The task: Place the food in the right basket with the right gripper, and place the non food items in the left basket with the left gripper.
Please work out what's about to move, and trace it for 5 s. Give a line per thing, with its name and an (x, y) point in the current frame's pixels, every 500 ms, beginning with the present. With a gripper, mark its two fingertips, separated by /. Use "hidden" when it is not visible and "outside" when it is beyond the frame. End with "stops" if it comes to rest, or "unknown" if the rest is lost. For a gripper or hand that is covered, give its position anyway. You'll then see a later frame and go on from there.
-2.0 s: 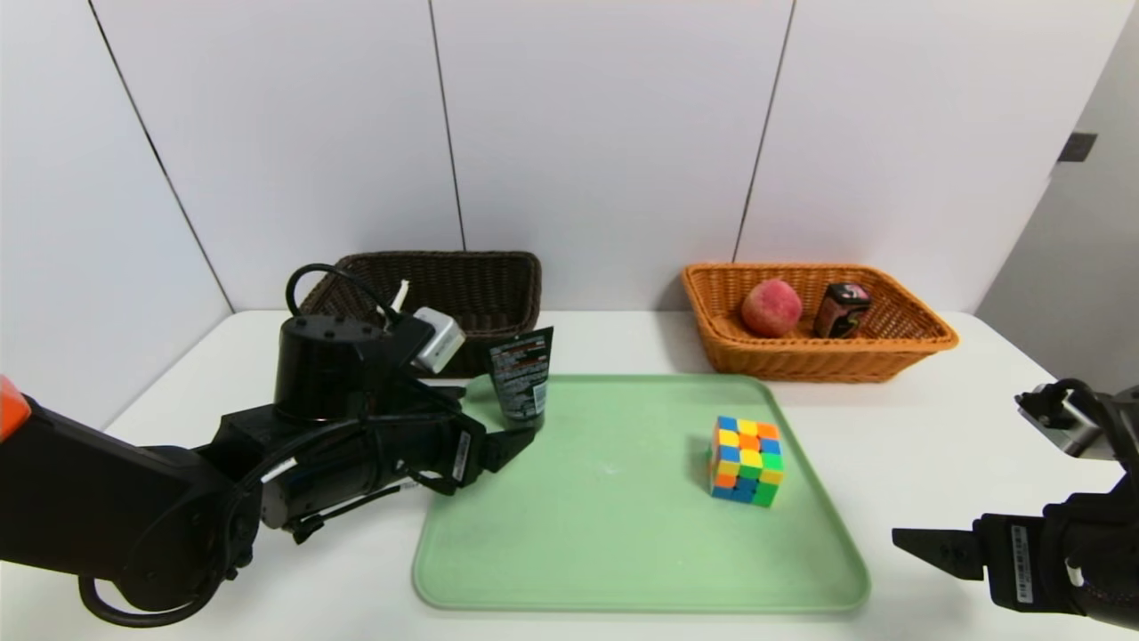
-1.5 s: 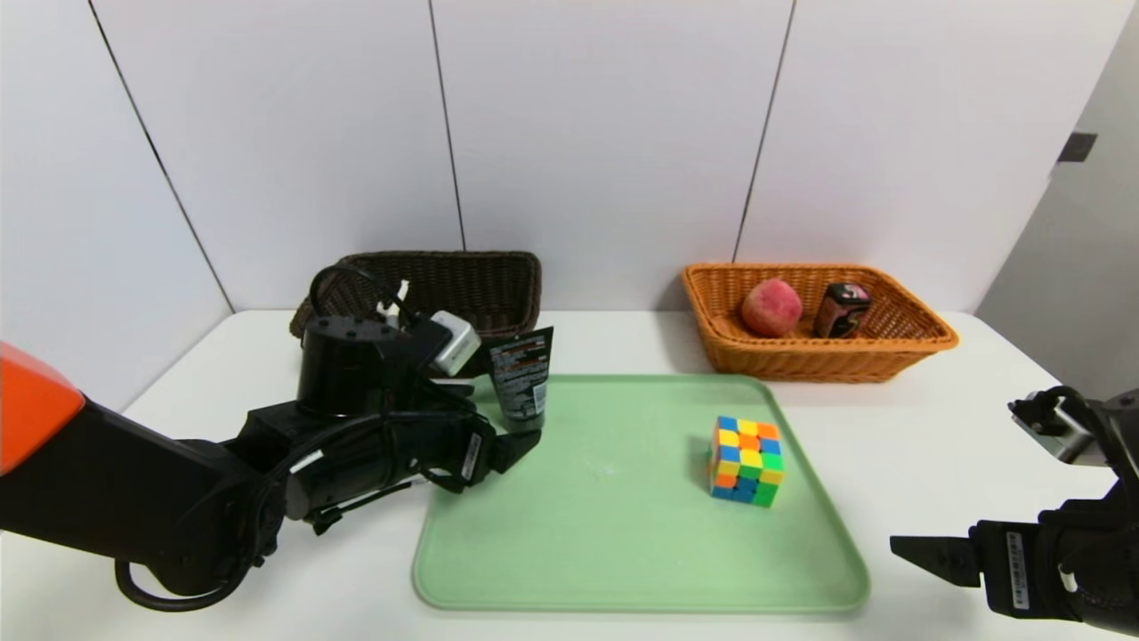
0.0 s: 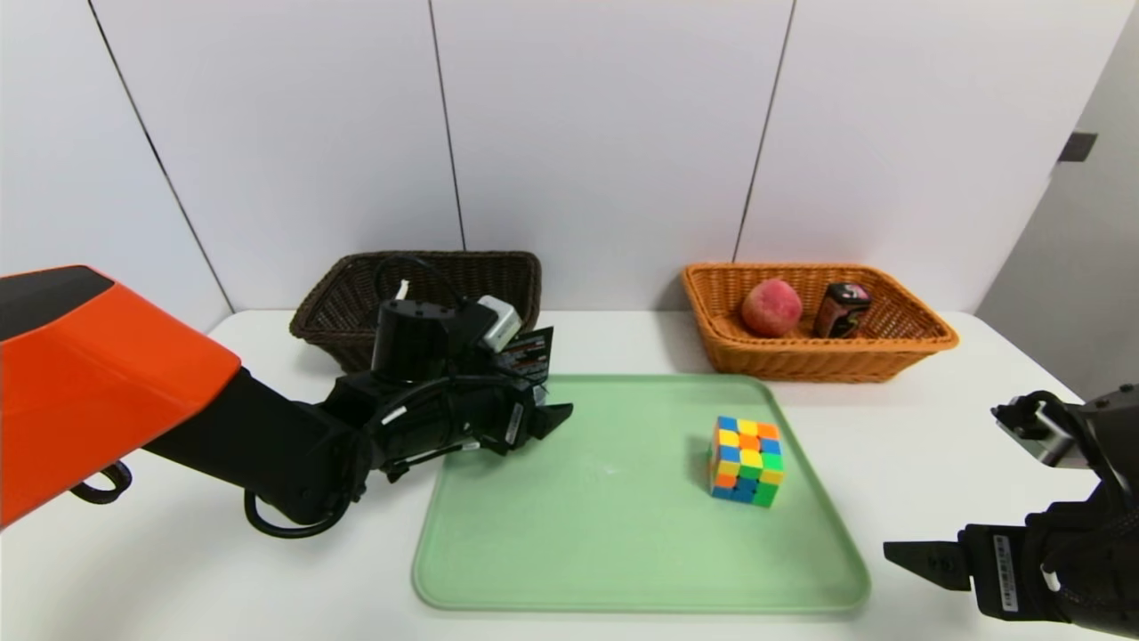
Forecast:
black cosmetic tube: (521, 377) (521, 377) (523, 375) (533, 373) (551, 374) (520, 249) (444, 183) (417, 233) (415, 270) (417, 282) (421, 292)
robot's left gripper: (511, 372)/(570, 406) (511, 375)/(570, 408) (522, 375)/(560, 395) (533, 379)/(551, 388) (552, 381)/(570, 391) (581, 243)/(604, 244) (452, 192)/(472, 189) (421, 241)/(438, 238) (423, 279)/(438, 277) (429, 293)/(444, 291) (421, 301)/(452, 297)

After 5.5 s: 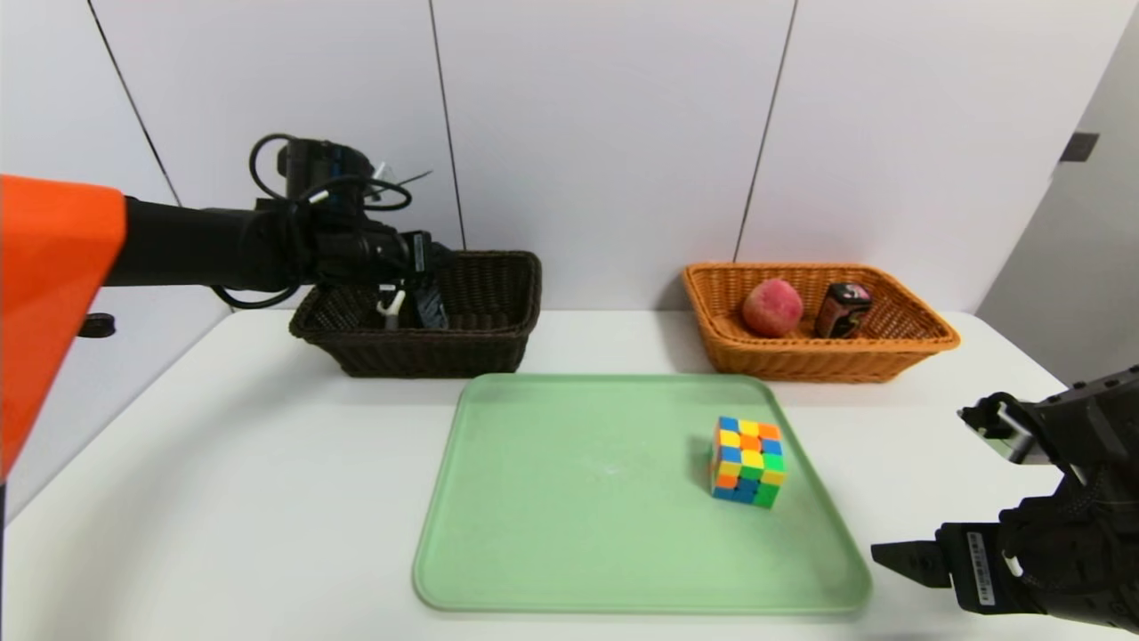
robot's left gripper: (407, 264)/(456, 257) (415, 199)/(491, 189) (549, 267)/(645, 281) (656, 332)/(761, 339) (700, 405)/(811, 417) (701, 422)/(808, 437) (707, 437)/(813, 457) (710, 438)/(814, 461) (712, 438)/(812, 463) (712, 445)/(811, 471) (736, 447)/(792, 462)

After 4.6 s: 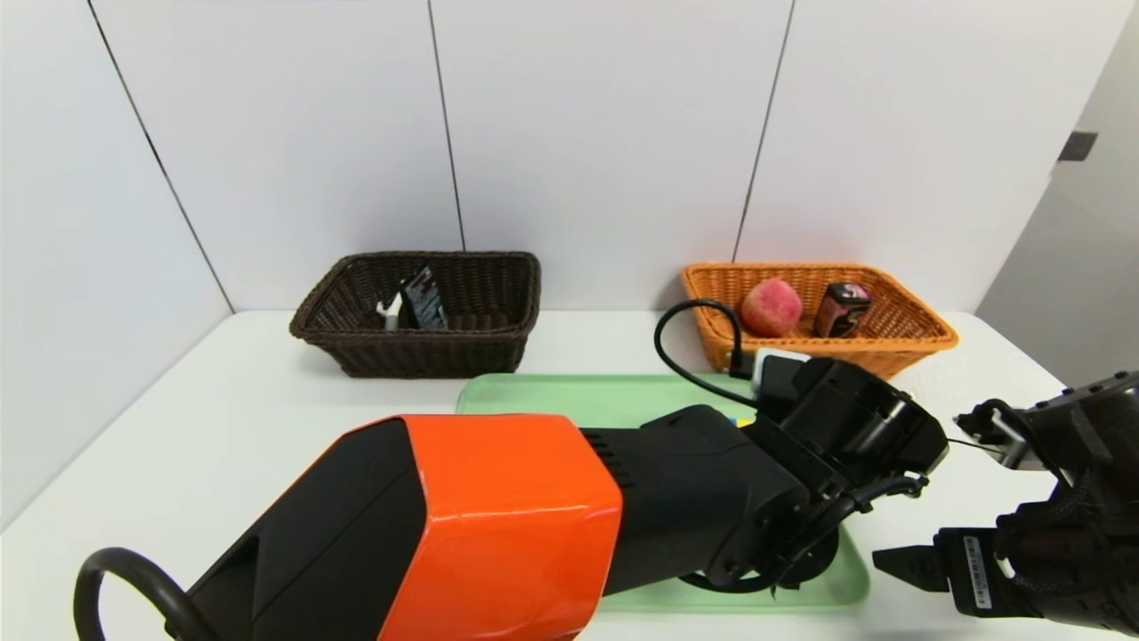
multicolored puzzle cube: (747, 461) (758, 461) hidden (680, 324) (529, 241) (471, 245) (471, 273) (476, 294) (478, 302) (480, 311) (482, 317)
robot's left gripper: (712, 445)/(811, 471) (736, 448)/(791, 462) (738, 431)/(796, 444) (654, 310)/(711, 309) (494, 219)/(543, 212) (444, 235)/(487, 230) (453, 264)/(492, 260) (462, 281)/(500, 279) (459, 294)/(502, 292) (450, 291)/(507, 287) (411, 217)/(484, 209)

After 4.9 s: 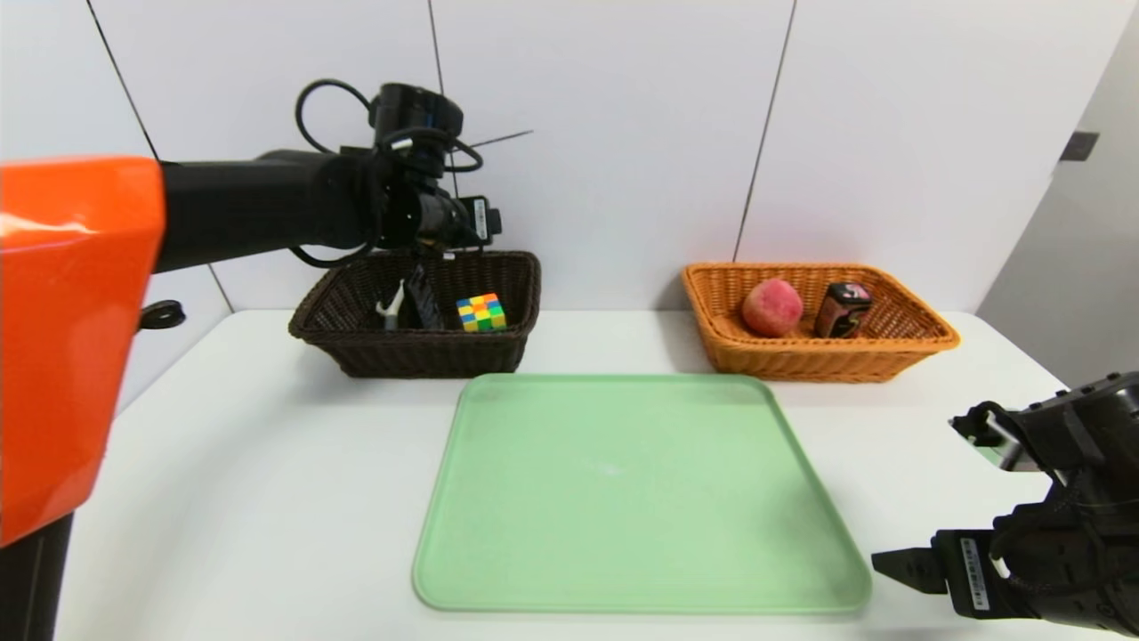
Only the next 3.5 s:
robot's left gripper: (429, 235)/(497, 228) (324, 243)/(417, 241) (57, 318)/(197, 311) outside outside outside outside outside
robot's right gripper: (882, 564)/(987, 561) (892, 526)/(999, 523) (892, 406)/(997, 392) (883, 313)/(988, 298) (1079, 361)/outside outside outside outside

